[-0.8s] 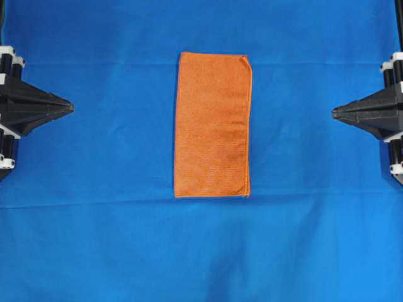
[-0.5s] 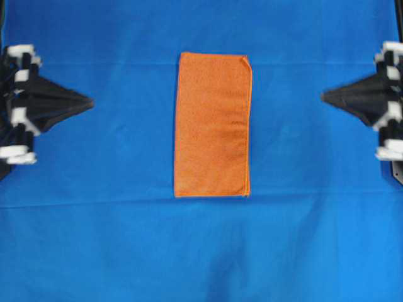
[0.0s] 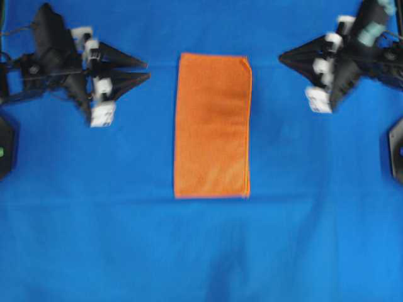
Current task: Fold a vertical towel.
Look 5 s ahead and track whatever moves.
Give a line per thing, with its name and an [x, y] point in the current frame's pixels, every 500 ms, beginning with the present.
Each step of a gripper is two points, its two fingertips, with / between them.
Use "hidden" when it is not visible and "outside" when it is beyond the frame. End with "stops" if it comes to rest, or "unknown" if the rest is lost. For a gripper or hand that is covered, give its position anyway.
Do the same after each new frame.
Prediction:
orange towel: [213, 125] [214, 123] [214, 122] [214, 117] [213, 107] [212, 101] [211, 118] [210, 134] stops
robot's left gripper: [146, 61]/[151, 79] [172, 47]/[187, 76] [180, 52]/[193, 73] [186, 60]/[188, 64] [185, 41]/[187, 45] [189, 39]/[191, 43] [181, 84]/[183, 90] [175, 134]/[176, 139] [176, 139]/[176, 144] [177, 134]/[177, 149] [168, 130]/[168, 169]
robot's right gripper: [276, 66]/[283, 50] [244, 72]/[259, 45] [238, 69]/[253, 46] [242, 63]/[248, 54] [243, 45]/[249, 36] [245, 38]/[251, 28] [249, 82]/[252, 71] [243, 134]/[245, 122] [239, 142]/[241, 131] [236, 158]/[241, 122] [238, 166]/[240, 127]

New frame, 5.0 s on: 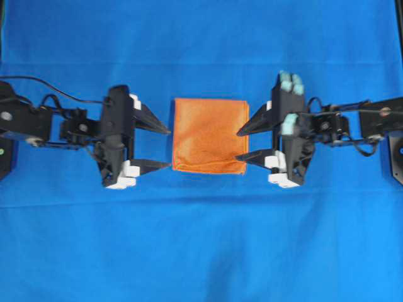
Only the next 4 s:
robot's left gripper: [168, 130]/[168, 169] [131, 115]/[127, 158] [74, 107]/[68, 152] [61, 114]/[54, 155] [61, 114]/[54, 155] [61, 114]/[54, 155] stops
robot's right gripper: [238, 166]/[240, 127] [277, 152]/[276, 106] [337, 139]/[334, 93] [340, 149]/[338, 107] stops

